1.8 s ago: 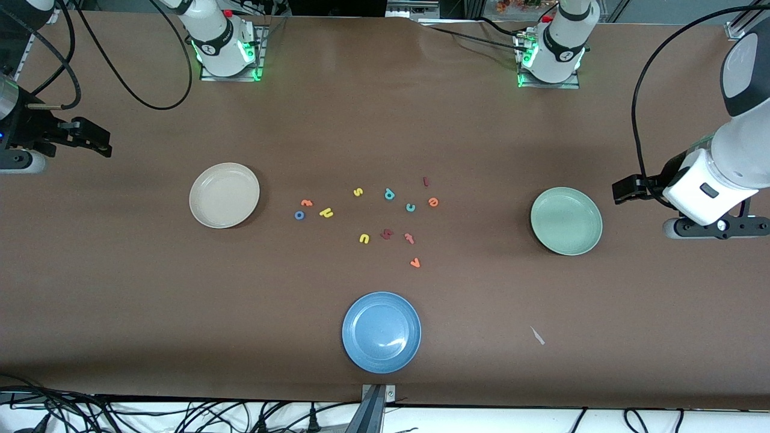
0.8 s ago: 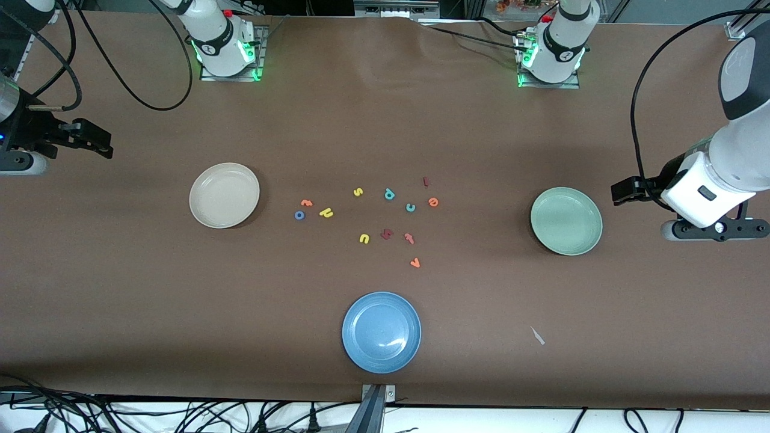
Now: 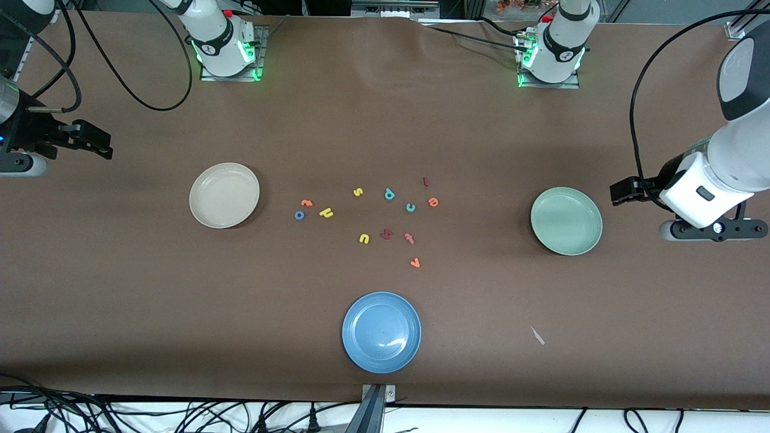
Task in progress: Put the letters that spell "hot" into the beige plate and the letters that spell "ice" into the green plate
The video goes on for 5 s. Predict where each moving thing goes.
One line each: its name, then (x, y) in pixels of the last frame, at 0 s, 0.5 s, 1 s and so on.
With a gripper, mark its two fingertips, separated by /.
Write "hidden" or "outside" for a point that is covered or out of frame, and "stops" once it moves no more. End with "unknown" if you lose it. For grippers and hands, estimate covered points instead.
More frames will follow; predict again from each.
robot's left gripper: (615, 200)/(664, 199) (614, 201)/(663, 200) (608, 201)/(656, 201) (607, 203)/(655, 203) (608, 204)/(655, 203) (607, 204)/(655, 204) (604, 204)/(651, 204) (604, 204)/(651, 204) (605, 204)/(652, 204) (603, 204)/(651, 204) (597, 202)/(643, 203)

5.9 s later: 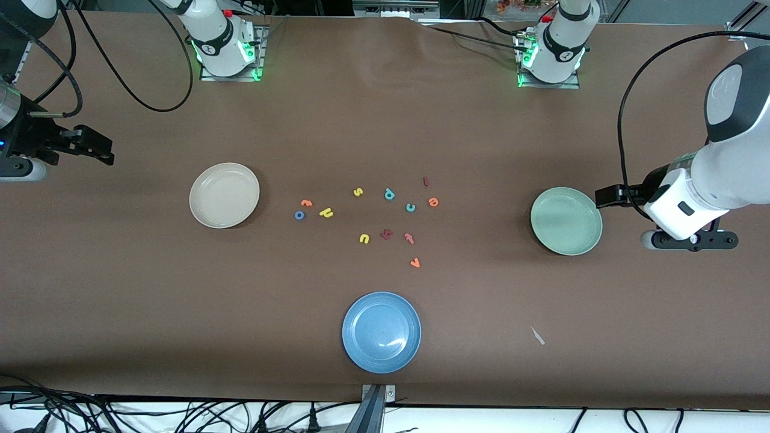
robot's left gripper: (598, 203)/(644, 203) (598, 203)/(643, 203) (598, 203)/(643, 203) (598, 203)/(643, 203) (598, 203)/(643, 203) (595, 202)/(640, 203) (535, 192)/(578, 192) (457, 199)/(494, 190) (431, 207)/(463, 196) (421, 205)/(449, 193) (423, 212)/(445, 202)
robot's right gripper: (59, 160)/(110, 161) (59, 161)/(109, 161) (59, 161)/(109, 161) (59, 161)/(109, 161) (66, 167)/(115, 167) (102, 176)/(148, 169) (172, 209)/(213, 201) (242, 218)/(279, 214) (270, 218)/(302, 216) stops

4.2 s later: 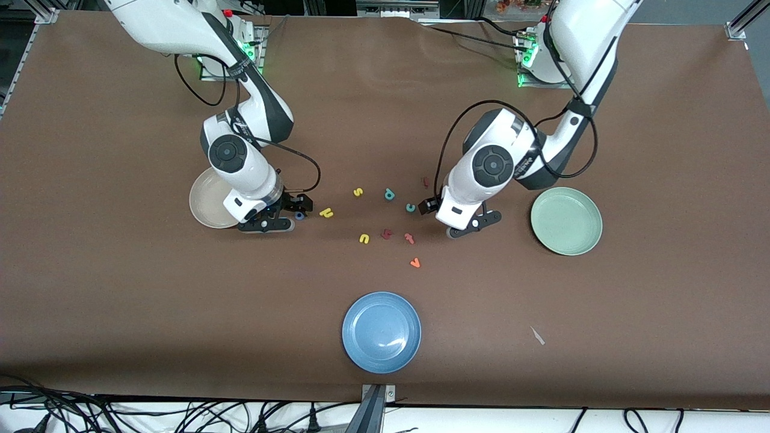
blue letter o: (300, 215) (300, 215) hidden hidden hidden hidden hidden hidden (225, 200) (226, 198) hidden
robot's left gripper: (427, 209)/(457, 198) (422, 207)/(448, 195) (423, 213)/(444, 202) (420, 209)/(441, 200) (421, 209)/(441, 199) (423, 208)/(439, 200) (428, 206)/(435, 203) (450, 216)/(458, 212) (521, 212)/(529, 209) (548, 213)/(556, 212) (548, 218)/(562, 216)
robot's right gripper: (272, 215)/(303, 214) (277, 214)/(307, 214) (274, 217)/(303, 215) (276, 216)/(302, 215) (284, 218)/(298, 217) (285, 218)/(294, 218) (239, 211)/(249, 209) (205, 194)/(215, 192) (200, 188)/(219, 184) (207, 187)/(229, 183) (266, 189)/(288, 188)

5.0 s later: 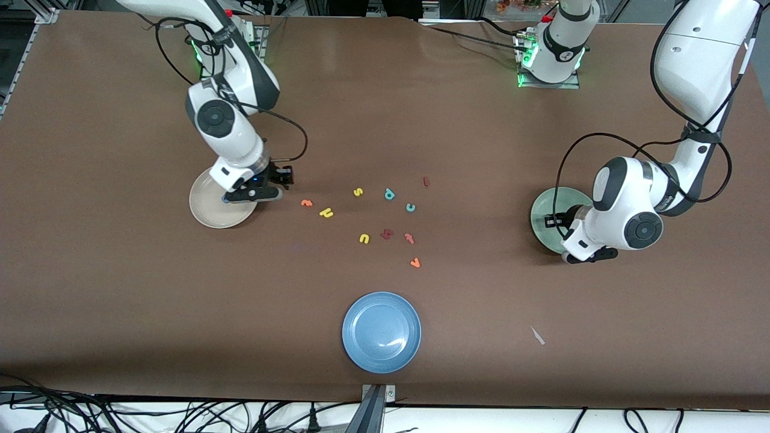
robot's left gripper: (549, 217)/(561, 216) (527, 217)/(559, 213) (457, 195)/(488, 187) (416, 179)/(435, 174) (416, 181)/(434, 175) (413, 181)/(429, 176) (417, 184)/(432, 179) (421, 183)/(428, 181) (424, 191)/(426, 191) (473, 218)/(475, 217) (551, 218)/(553, 217)
robot's right gripper: (261, 189)/(283, 188) (295, 191)/(316, 191) (294, 197)/(315, 197) (291, 202)/(312, 203) (291, 204)/(311, 204) (298, 204)/(310, 204) (291, 207)/(302, 207) (224, 201)/(237, 199) (220, 185)/(239, 183) (218, 184)/(244, 182) (224, 183)/(250, 181)

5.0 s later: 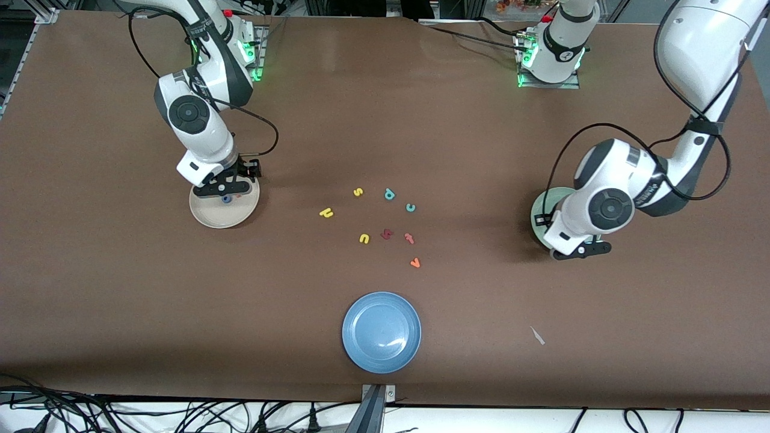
yellow letter h: (326, 213) (326, 213) (326, 213) hidden hidden hidden hidden hidden hidden hidden (211, 188)
robot's left gripper: (552, 218)/(555, 217) (565, 213)/(568, 213) (536, 222)/(563, 218) (471, 216)/(504, 206) (417, 211)/(443, 200) (402, 215)/(424, 205) (401, 216)/(422, 207) (401, 213)/(418, 205) (403, 213)/(418, 206) (406, 211)/(414, 208) (419, 221)/(426, 217)
robot's right gripper: (224, 183)/(250, 181) (239, 182)/(265, 180) (292, 197)/(317, 195) (315, 208)/(339, 206) (314, 212)/(338, 210) (316, 213)/(336, 211) (319, 214)/(332, 213) (306, 221)/(319, 219) (247, 213)/(261, 211) (206, 186)/(220, 183) (179, 179)/(211, 172)

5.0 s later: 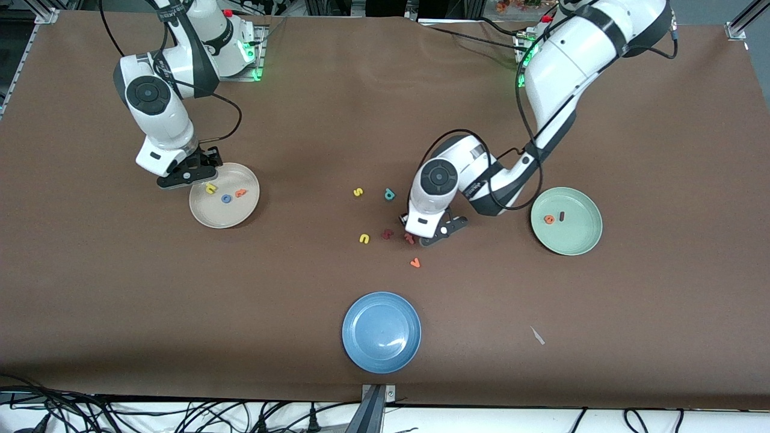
robot's left gripper: (416, 219)/(423, 215) (476, 230)/(484, 225) (559, 226)/(569, 224) (583, 219)/(593, 218) (574, 232)/(609, 229) (590, 223)/(635, 220) (605, 215)/(653, 212) (602, 208)/(652, 205) (602, 200)/(650, 196) (599, 190)/(644, 182) (615, 191)/(659, 180)
robot's right gripper: (181, 179)/(210, 173) (173, 178)/(209, 172) (154, 178)/(196, 174) (152, 190)/(196, 184) (138, 195)/(183, 189) (102, 175)/(152, 169) (106, 176)/(153, 172) (68, 166)/(118, 163) stops

